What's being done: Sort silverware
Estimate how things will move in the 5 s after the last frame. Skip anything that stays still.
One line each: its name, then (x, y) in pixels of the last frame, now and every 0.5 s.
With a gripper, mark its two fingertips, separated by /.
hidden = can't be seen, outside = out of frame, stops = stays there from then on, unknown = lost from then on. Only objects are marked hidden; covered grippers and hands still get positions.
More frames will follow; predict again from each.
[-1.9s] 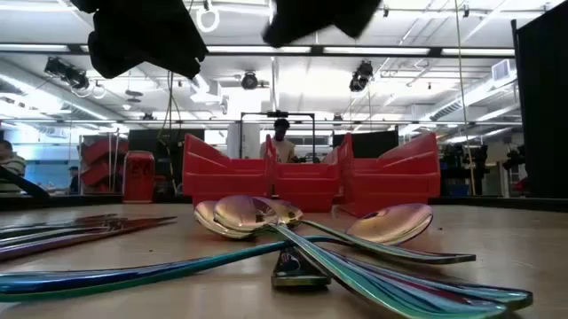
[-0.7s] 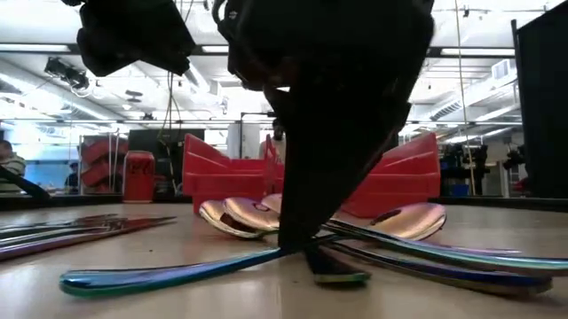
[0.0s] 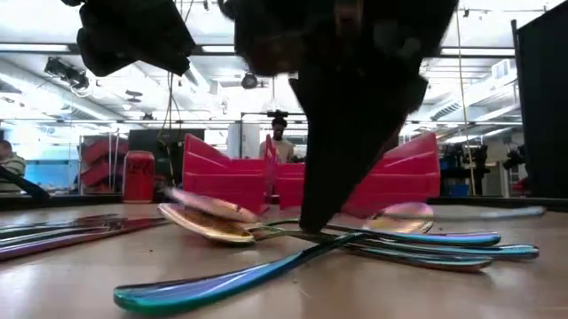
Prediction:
iridescent spoon: (422, 213) (344, 81) (265, 19) (236, 52) (269, 91) (268, 104) (253, 117) hidden hidden hidden hidden
right gripper: (310, 231)/(311, 226) outside outside (223, 45)/(226, 52) (266, 88)/(269, 93) (264, 98)/(267, 104) (251, 111)/(256, 116) (233, 78)/(238, 92) (255, 61)/(258, 77) (318, 92)/(317, 100) (334, 145)/(332, 146)

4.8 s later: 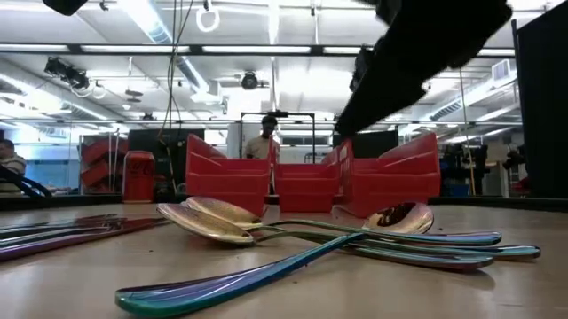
iridescent spoon: (330, 223) (325, 222) (320, 220) (315, 219) (287, 118) (266, 44) (274, 76) (255, 102) hidden hidden hidden
iridescent spoon: (277, 264) (291, 263) (304, 262) (318, 261) (369, 264) (410, 266) (410, 266) (406, 267) stops
iridescent spoon: (334, 237) (328, 237) (323, 237) (318, 237) stops
right gripper: (339, 131)/(337, 134) (327, 165)/(325, 165) (316, 200)/(312, 196) (304, 234)/(300, 227) (273, 125)/(274, 127) (250, 45)/(257, 53) (264, 77)/(270, 82) (250, 103)/(255, 107) (241, 123)/(249, 128) outside outside

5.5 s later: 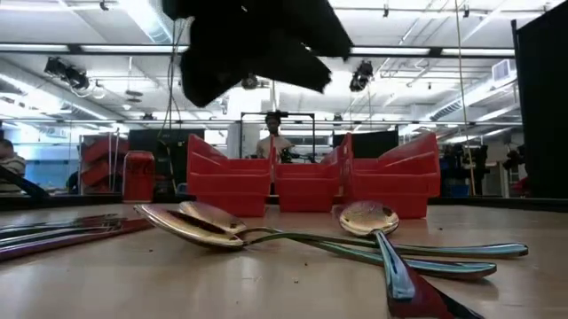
iridescent spoon: (403, 268) (403, 268) (403, 268) (403, 268) (412, 252) (431, 219) (439, 229) (458, 232) stops
left gripper: (326, 87)/(349, 53) (310, 80)/(330, 48) (299, 78)/(317, 45) (290, 77)/(307, 43) (290, 79)/(307, 46) (289, 82)/(305, 50) (291, 76)/(309, 43) (296, 67)/(316, 29) stops
right gripper: outside (387, 135)/(383, 137) (383, 159)/(377, 156) (376, 199)/(366, 186) (375, 211)/(362, 202) (364, 226)/(354, 220) (376, 189)/(365, 180) (397, 120)/(390, 112) (426, 141)/(414, 132) (456, 184)/(438, 174) (486, 228)/(461, 215)

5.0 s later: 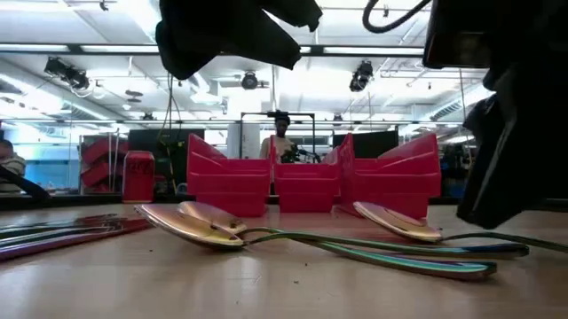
iridescent spoon: (461, 232) (466, 229) (463, 229) (439, 73) (341, 30) (270, 24) (256, 66) (260, 99) (251, 126) (246, 131) hidden
left gripper: (296, 64)/(317, 25) (296, 64)/(317, 25) (294, 64)/(314, 25) outside outside outside (113, 12)/(114, 4) (156, 5)/(157, 2) (178, 10)/(178, 3) (169, 3)/(169, 0) (160, 0)/(160, 0)
right gripper: (486, 228)/(461, 215) (473, 245)/(454, 231) (473, 240)/(459, 234) (402, 82)/(398, 77) outside outside (244, 55)/(248, 61) (258, 95)/(261, 100) (249, 122)/(254, 127) (241, 118)/(249, 127) (237, 105)/(249, 120)

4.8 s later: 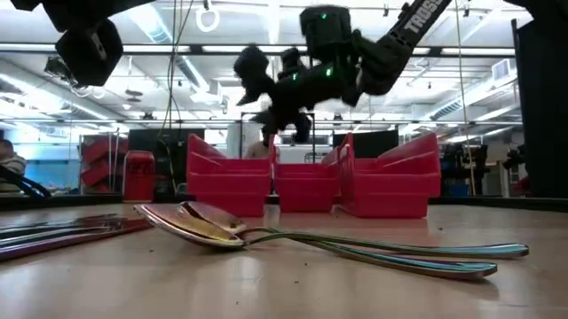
right gripper: (237, 105)/(249, 120) outside outside outside outside outside outside outside outside (297, 206)/(291, 189) (291, 259)/(287, 236)

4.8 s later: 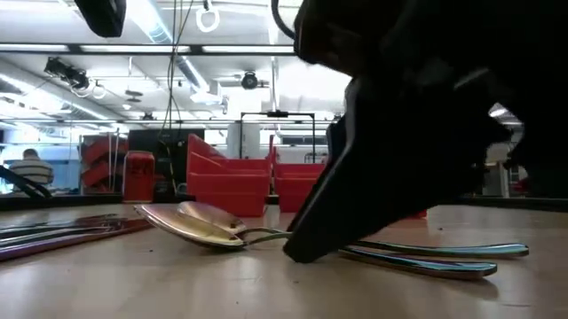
iridescent spoon: (318, 237) (316, 237) (302, 232) (321, 91) (305, 15) (285, 29) (273, 51) (252, 90) hidden hidden hidden
iridescent spoon: (330, 245) (328, 245) (312, 239) (347, 242) (356, 263) stops
right gripper: (297, 260)/(291, 232) (280, 258)/(280, 241) (279, 253)/(273, 243) (276, 96)/(271, 89) (253, 13)/(255, 13) (256, 27)/(259, 32) (266, 50)/(269, 56) (246, 89)/(251, 94) (234, 120)/(241, 125) (210, 69)/(211, 84) (232, 35)/(233, 59)

